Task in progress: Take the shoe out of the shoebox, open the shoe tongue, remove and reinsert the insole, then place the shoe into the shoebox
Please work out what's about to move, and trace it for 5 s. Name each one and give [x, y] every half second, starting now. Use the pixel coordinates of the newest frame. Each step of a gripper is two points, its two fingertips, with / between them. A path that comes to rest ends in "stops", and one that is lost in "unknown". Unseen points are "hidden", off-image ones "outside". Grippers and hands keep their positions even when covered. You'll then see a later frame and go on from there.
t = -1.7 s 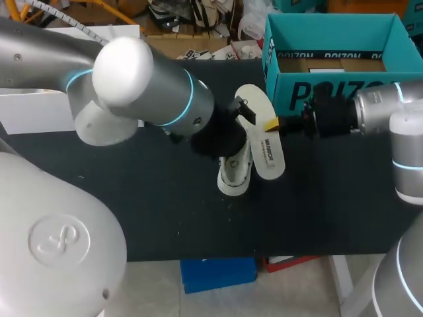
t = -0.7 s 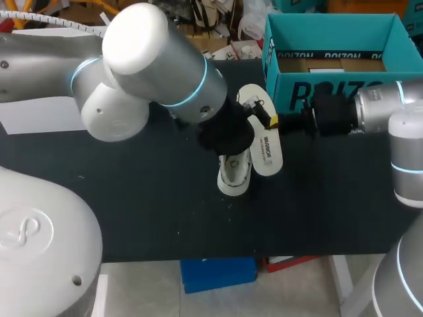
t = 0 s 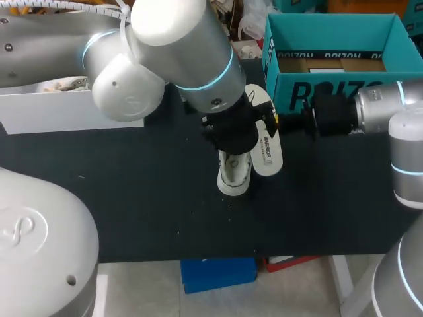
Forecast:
robot's left gripper: [271, 135]/[234, 149] [281, 131]/[244, 146] [285, 135]/[247, 149] [277, 122]/[240, 135] [268, 98]/[233, 112] [261, 85]/[227, 98] [259, 74]/[227, 87] [262, 98]/[228, 111] [264, 136]/[227, 149] [267, 146]/[231, 157] [247, 150]/[214, 163]

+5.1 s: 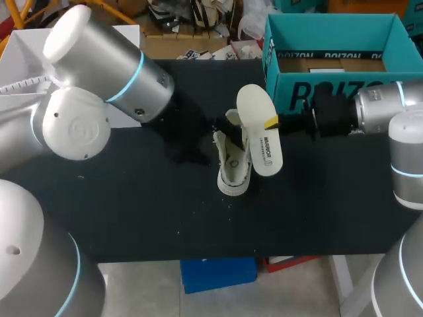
white insole: [260, 129] [260, 129] [260, 129] [260, 129] [260, 129] [260, 129] [261, 129] [263, 137] [243, 172] [222, 198] [213, 200]
robot's left gripper: [244, 149]/[214, 162] [236, 150]/[213, 167] [226, 148]/[215, 168] [223, 141]/[225, 161] [240, 120]/[241, 142] [253, 125]/[253, 136] [260, 128]/[260, 131] [262, 136]/[262, 137] [241, 171]/[240, 172] [220, 197]/[220, 198] [210, 200]/[209, 201]
robot's right gripper: [264, 127]/[264, 128] [264, 127]/[264, 128] [264, 127]/[264, 128] [264, 127]/[264, 128] [264, 127]/[264, 128] [264, 127]/[264, 128] [264, 127]/[265, 128] [268, 124]/[275, 134] [287, 121]/[306, 141] [306, 131]/[331, 151] [317, 135]/[343, 156]

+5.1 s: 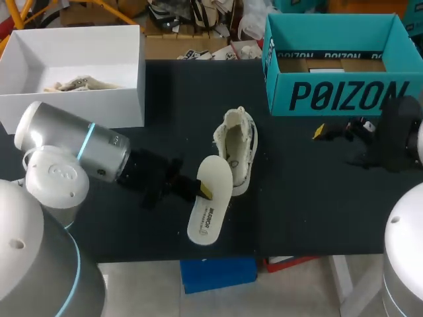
white insole: [211, 199] [217, 190] [221, 183] [224, 174] [230, 164] [236, 158] [235, 161] [235, 160] [236, 156] [238, 153] [239, 153]
robot's left gripper: [211, 197]/[210, 198] [218, 188]/[217, 189] [222, 181]/[220, 182] [223, 172]/[222, 173] [233, 161]/[232, 162] [242, 152]/[236, 156] [233, 164]/[224, 168] [232, 176]/[230, 177] [233, 169]/[231, 170] [236, 160]/[235, 161] [245, 157]/[235, 162]

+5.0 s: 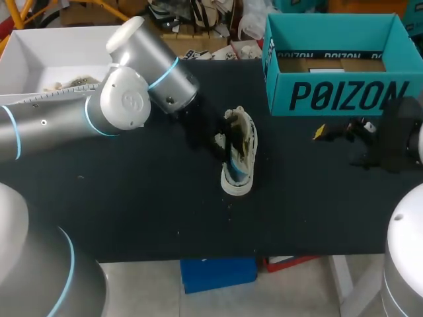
robot's left gripper: [245, 157]/[235, 162] [229, 161]/[228, 162] [232, 173]/[232, 173] [235, 173]/[235, 173] [227, 161]/[227, 161] [229, 167]/[229, 167] [233, 178]/[233, 178] [236, 174]/[236, 174] [230, 158]/[216, 159] [223, 150]/[190, 154] [223, 139]/[191, 144]

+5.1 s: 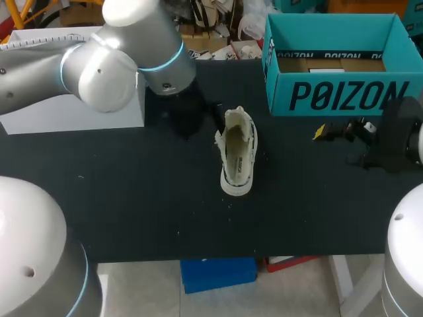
white insole: [238, 156] [238, 156] [238, 156] [238, 156] [238, 156] [238, 156] [238, 156] [238, 156] [237, 155] [239, 145] [233, 127]
black and white canvas shoe: [237, 152] [237, 152] [237, 152] [237, 152] [237, 152] [237, 152] [237, 152] [237, 152] [237, 151] [238, 141] [233, 123]
robot's left gripper: [222, 133]/[194, 139] [209, 113]/[206, 116] [232, 113]/[232, 113] [234, 135]/[234, 135] [223, 130]/[223, 130] [217, 135]/[203, 138] [226, 141]/[203, 144] [226, 149]/[210, 151] [223, 149]/[219, 150] [229, 137]/[228, 137] [220, 118]/[219, 118]

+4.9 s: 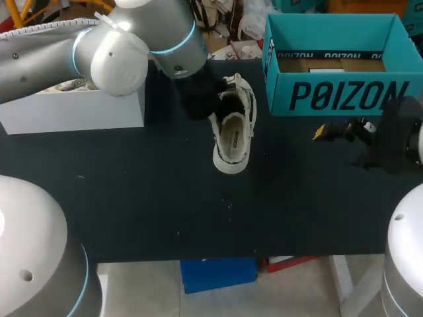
white insole: [234, 128] [231, 124] [209, 85] [186, 53] [164, 46] [147, 42] [135, 41] [123, 40] [91, 41] [78, 45] [73, 48]
black and white canvas shoe: [233, 124] [229, 120] [208, 80] [186, 47] [163, 39] [146, 36] [134, 35] [122, 34] [90, 35] [77, 39] [71, 42]
robot's left gripper: [223, 120]/[222, 120] [218, 116]/[217, 116] [202, 72]/[201, 73] [181, 53]/[180, 54] [166, 46]/[166, 47] [138, 40]/[138, 40] [129, 41]/[129, 42] [119, 40]/[119, 41] [86, 42]/[86, 43] [72, 45]/[72, 46] [73, 49]/[73, 49]

